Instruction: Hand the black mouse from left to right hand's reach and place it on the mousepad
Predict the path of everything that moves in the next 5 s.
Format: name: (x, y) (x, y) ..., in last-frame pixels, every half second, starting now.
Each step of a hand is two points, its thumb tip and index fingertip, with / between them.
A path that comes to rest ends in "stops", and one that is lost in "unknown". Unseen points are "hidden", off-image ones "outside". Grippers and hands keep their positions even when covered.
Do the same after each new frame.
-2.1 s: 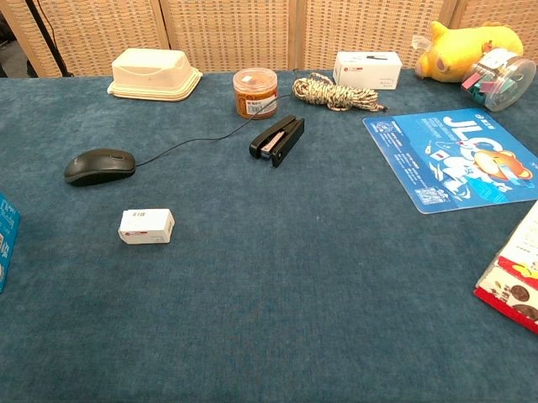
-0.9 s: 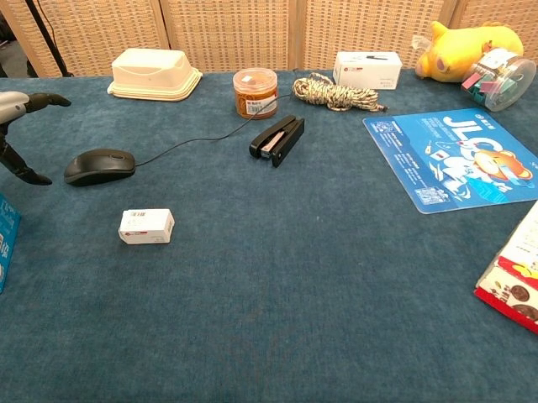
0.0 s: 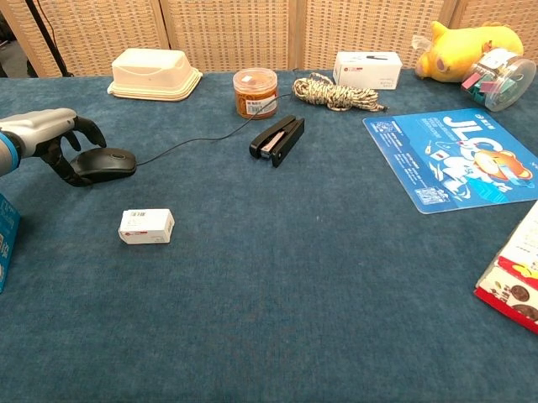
black wired mouse: (102, 165) (112, 161) (177, 144) (253, 152) (303, 164) (308, 189) stops
left robot hand: (89, 182)/(104, 145) (101, 179)/(112, 144) (163, 167)/(180, 123) (240, 175)/(253, 130) (296, 186)/(298, 141) (306, 197)/(299, 112) (229, 143)/(229, 44) (13, 88)/(0, 25) outside outside outside
right robot hand: outside outside outside outside outside outside outside outside outside (420, 220)/(336, 126) (323, 217)/(249, 141)

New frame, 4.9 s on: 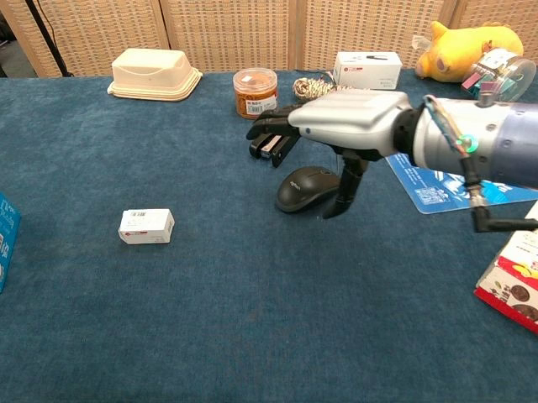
black wired mouse: (308, 189) (308, 189) (308, 189) (309, 190) (311, 192) (321, 188) (370, 162) (416, 147) (440, 142) (450, 144) (446, 147)
right robot hand: (324, 216)/(248, 137) (317, 220)/(252, 159) (319, 219)/(264, 170) (325, 219)/(277, 175) (328, 221)/(288, 181) (335, 212)/(301, 180) (386, 183)/(347, 160) (435, 165)/(393, 151) (464, 156)/(418, 149) (475, 155)/(430, 152) (471, 135)/(423, 139)

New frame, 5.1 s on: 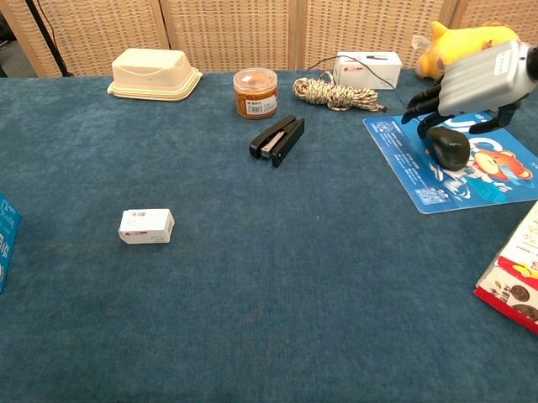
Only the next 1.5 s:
right robot hand: (471, 131)/(421, 136) (469, 112)/(412, 105) (496, 84)/(436, 49) (536, 71)/(487, 28)

